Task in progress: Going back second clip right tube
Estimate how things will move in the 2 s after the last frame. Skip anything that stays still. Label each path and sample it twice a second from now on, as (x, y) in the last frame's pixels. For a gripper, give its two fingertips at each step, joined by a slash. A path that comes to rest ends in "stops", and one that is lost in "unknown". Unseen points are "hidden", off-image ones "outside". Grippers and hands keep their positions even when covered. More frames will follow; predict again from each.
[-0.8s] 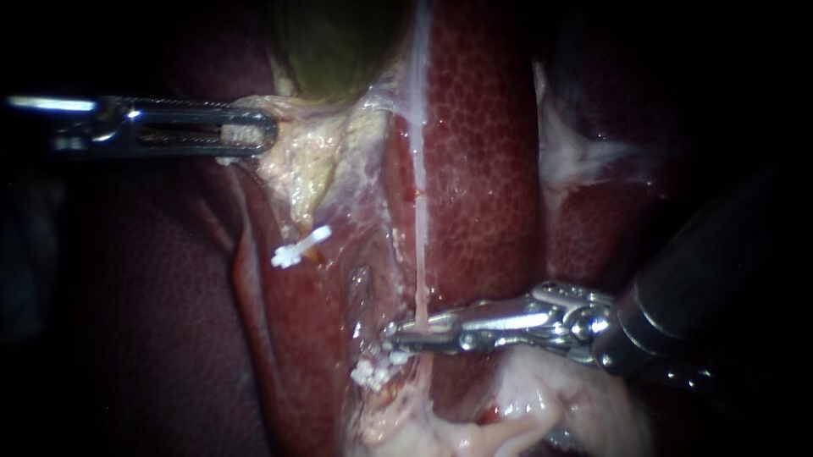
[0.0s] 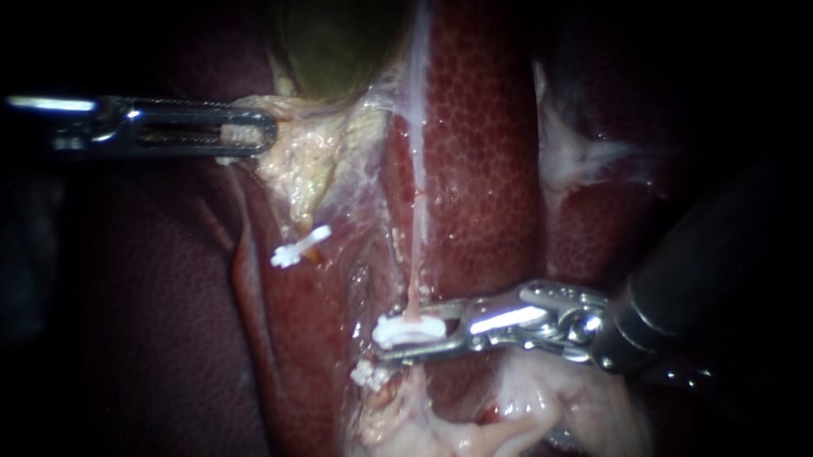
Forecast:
white surgical clip: (301, 246) (301, 246) (301, 246) (310, 251) (316, 255)
left gripper: (277, 126)/(273, 140) (277, 127)/(273, 141) (276, 127)/(272, 141) (284, 133)/(281, 147) (291, 137)/(287, 151)
right gripper: (384, 315)/(379, 357) (398, 301)/(389, 351) (449, 270)/(447, 335) (475, 242)/(479, 318) (485, 226)/(493, 307)

